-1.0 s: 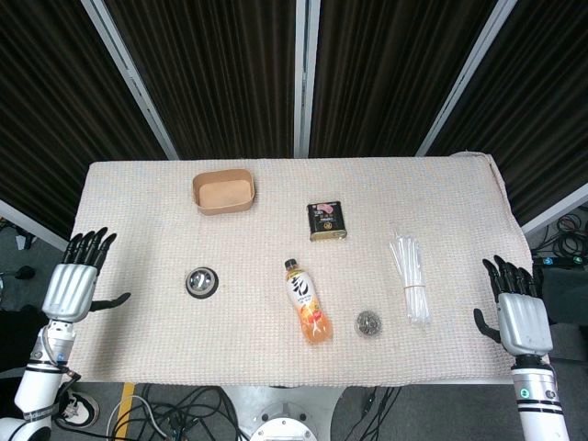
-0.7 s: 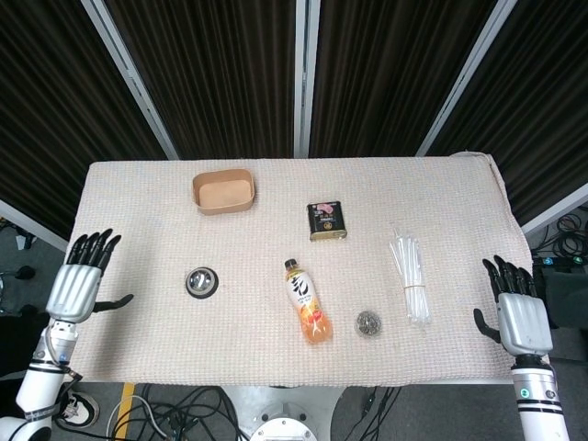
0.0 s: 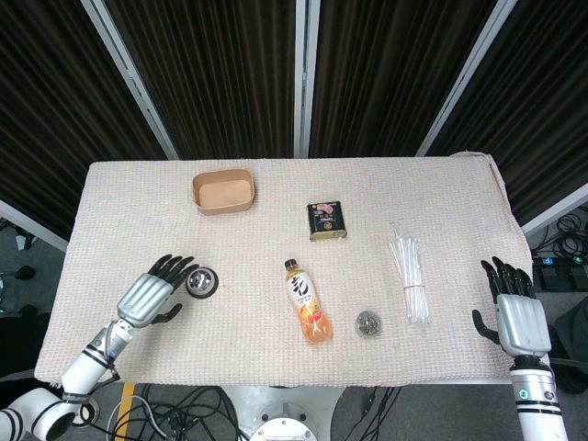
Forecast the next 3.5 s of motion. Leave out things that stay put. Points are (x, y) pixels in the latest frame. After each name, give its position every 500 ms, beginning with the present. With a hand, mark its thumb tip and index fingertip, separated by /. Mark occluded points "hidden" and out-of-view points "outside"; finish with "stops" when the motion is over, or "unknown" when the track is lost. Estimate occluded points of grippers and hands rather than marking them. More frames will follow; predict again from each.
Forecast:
left robot hand: (181, 305)/(198, 266) (200, 306)/(220, 269) (205, 304)/(222, 267) (205, 308)/(222, 273) (207, 306)/(224, 270) (206, 298)/(221, 261) (200, 286)/(213, 248) (141, 284)/(140, 240)
right robot hand: (475, 311)/(482, 261) (481, 308)/(490, 258) (483, 307)/(493, 257) stops

